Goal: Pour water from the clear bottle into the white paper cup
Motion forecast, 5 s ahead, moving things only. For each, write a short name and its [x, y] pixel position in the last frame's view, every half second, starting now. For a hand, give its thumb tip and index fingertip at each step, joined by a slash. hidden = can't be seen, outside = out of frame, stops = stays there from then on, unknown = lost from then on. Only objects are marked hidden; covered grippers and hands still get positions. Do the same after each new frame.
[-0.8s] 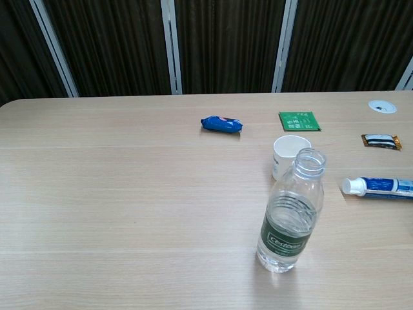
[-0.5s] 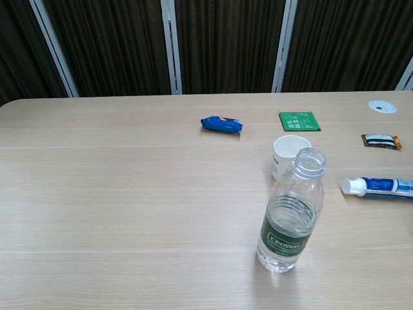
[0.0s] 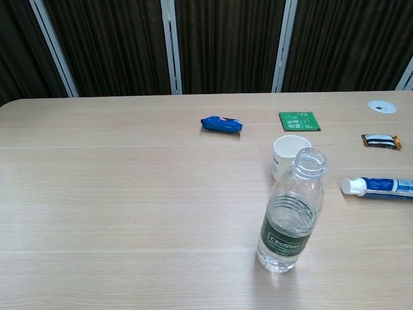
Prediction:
clear plastic water bottle with green label: [290, 214] [290, 214] [290, 214] [290, 214] [289, 214] [285, 205] [322, 160] [387, 124] [404, 118] [384, 118] [379, 115]
right robot hand: outside [412, 266]/[366, 179] [364, 259]/[306, 170] [306, 251]/[258, 168] [280, 255]/[240, 176] [268, 238]/[250, 196] [301, 191]/[293, 165] [371, 149]/[366, 120] [394, 140]/[387, 102] [379, 140]/[368, 99] [378, 136]/[364, 96]

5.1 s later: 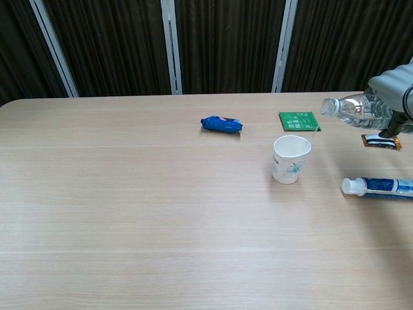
clear plastic water bottle with green label: [378, 114] [375, 112] [375, 111] [376, 112] [377, 113] [375, 112] [376, 108] [372, 114] [321, 160] [284, 178] [284, 187]
right robot hand: [378, 135]/[364, 96] [376, 133]/[361, 93] [378, 132]/[362, 93] [380, 132]/[362, 93] [381, 132]/[363, 93] [377, 132]/[362, 93] [368, 130]/[362, 94] [352, 143]/[348, 115] [302, 194]/[293, 168] [265, 209]/[256, 182] [264, 215]/[250, 182]

